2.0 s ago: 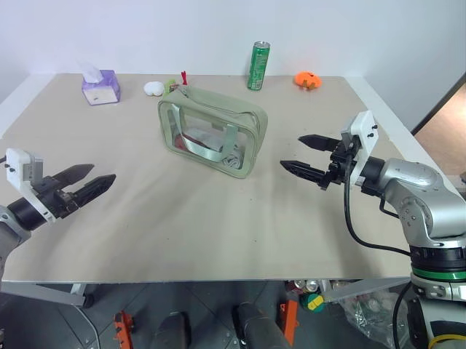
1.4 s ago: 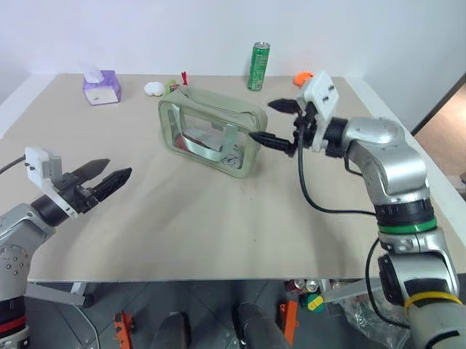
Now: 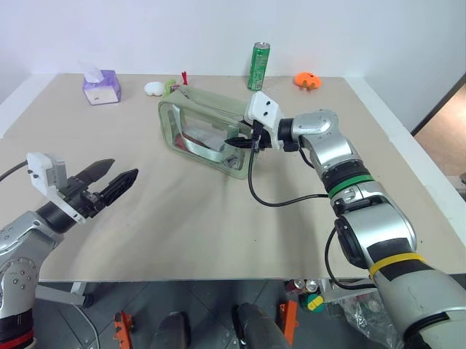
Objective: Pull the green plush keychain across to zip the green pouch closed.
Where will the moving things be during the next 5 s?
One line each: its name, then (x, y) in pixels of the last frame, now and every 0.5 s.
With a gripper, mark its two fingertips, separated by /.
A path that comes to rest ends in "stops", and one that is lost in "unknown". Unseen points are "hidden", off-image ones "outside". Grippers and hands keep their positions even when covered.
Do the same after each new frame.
green zip pouch: (211, 132) (210, 133) (213, 134) (207, 173) (204, 186) (206, 180) (208, 176) (212, 176) stops
green plush keychain: (170, 89) (169, 92) (169, 95) (134, 155) (131, 174) (136, 165) (141, 158) (145, 158) stops
left gripper: (115, 159)/(138, 169) (114, 159)/(138, 169) (114, 154)/(138, 164) (100, 152)/(120, 158) (105, 155)/(123, 165) (112, 159)/(129, 174) (118, 161)/(133, 182) (117, 164)/(132, 182) (110, 167)/(124, 180) (108, 162)/(126, 168) (132, 153)/(144, 155)
right gripper: (239, 121)/(224, 141) (229, 138)/(226, 142) (237, 136)/(234, 140) (246, 163)/(241, 171) (243, 171)/(238, 184) (239, 165)/(238, 181) (235, 156)/(237, 180) (261, 151)/(267, 187) (267, 162)/(270, 190) (267, 169)/(264, 176) (267, 172)/(264, 179)

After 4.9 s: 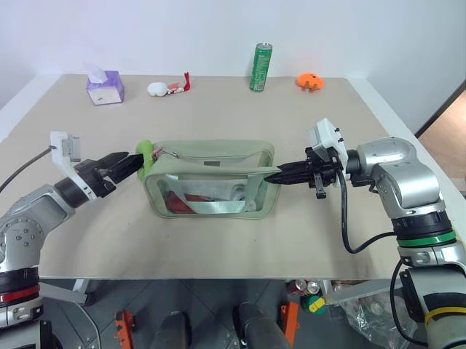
green zip pouch: (212, 178) (212, 178) (212, 178) (212, 179) (212, 180) (211, 180) (212, 179) (213, 178) (218, 177) (221, 177) (222, 177)
green plush keychain: (146, 159) (146, 158) (165, 126) (195, 145) (199, 149) (198, 148) (198, 147) (200, 146) (206, 144) (210, 144) (212, 145)
left gripper: (130, 153)/(144, 155) (140, 156)/(144, 157) (158, 119)/(160, 121) (180, 132)/(188, 143) (169, 144)/(183, 161) (152, 164)/(167, 181) (154, 175)/(161, 183) (161, 174)/(163, 176) (165, 172)/(167, 174) (167, 172)/(169, 174) (169, 171)/(170, 173)
right gripper: (267, 172)/(264, 179) (267, 172)/(264, 179) (267, 172)/(264, 179) (267, 173)/(264, 179) (267, 173)/(264, 180) (265, 173)/(263, 180) (265, 173)/(262, 180) (265, 172)/(263, 179) (277, 160)/(273, 182) (269, 123)/(260, 153) (240, 109)/(230, 140)

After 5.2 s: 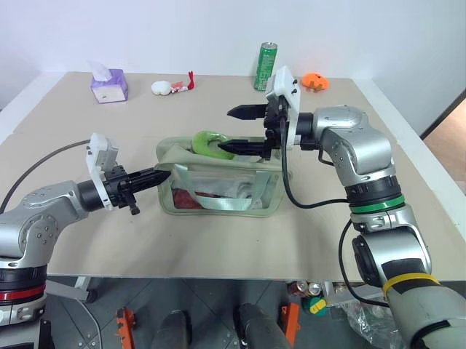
green plush keychain: (213, 145) (215, 146) (216, 146) (215, 143) (215, 139) (221, 137) (221, 132) (220, 130) (217, 135) (215, 135) (213, 133)
right gripper: (227, 113)/(218, 145) (216, 100)/(210, 142) (212, 98)/(208, 143) (207, 102)/(206, 148) (209, 95)/(208, 139) (216, 95)/(215, 134) (215, 108)/(216, 125) (215, 114)/(216, 122) (212, 111)/(214, 136) (207, 113)/(209, 137) (205, 116)/(207, 128)

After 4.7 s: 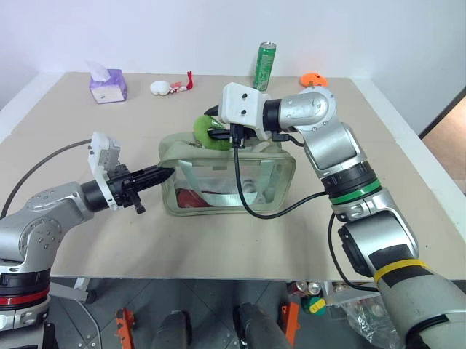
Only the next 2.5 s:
green plush keychain: (213, 133) (213, 134) (284, 121) (286, 150) (289, 178) (288, 193)
right gripper: (204, 113)/(207, 132) (205, 119)/(208, 126) (277, 106)/(279, 113) (282, 136)/(283, 142) (287, 165)/(287, 171) (294, 161)/(294, 183)

